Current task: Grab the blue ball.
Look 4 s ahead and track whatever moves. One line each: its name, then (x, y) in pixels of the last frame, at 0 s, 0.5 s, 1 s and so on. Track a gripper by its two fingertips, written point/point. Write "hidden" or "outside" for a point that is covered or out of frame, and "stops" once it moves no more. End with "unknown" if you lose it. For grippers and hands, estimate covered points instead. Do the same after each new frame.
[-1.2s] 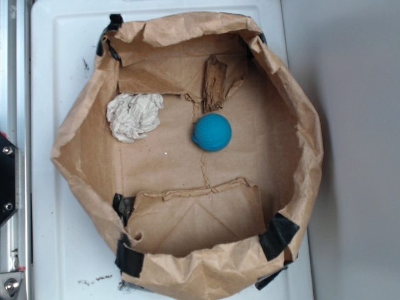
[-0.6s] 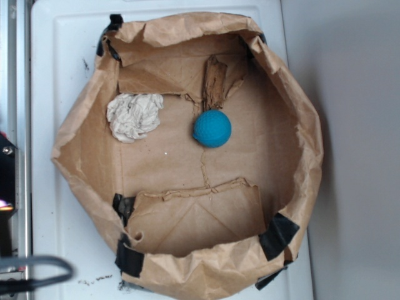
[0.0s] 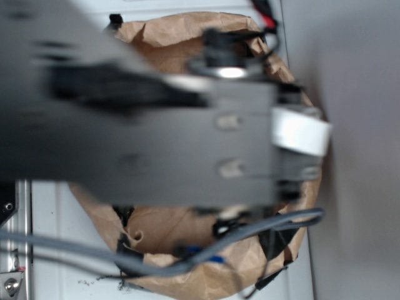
robot's right gripper: (203, 104)/(210, 180) (234, 104)/(232, 177) (237, 102)/(215, 165) (227, 116)/(195, 166) (241, 128)/(206, 172) (226, 109)/(190, 149) (222, 108)/(191, 143) (214, 114)/(196, 137) (214, 121)/(198, 141)

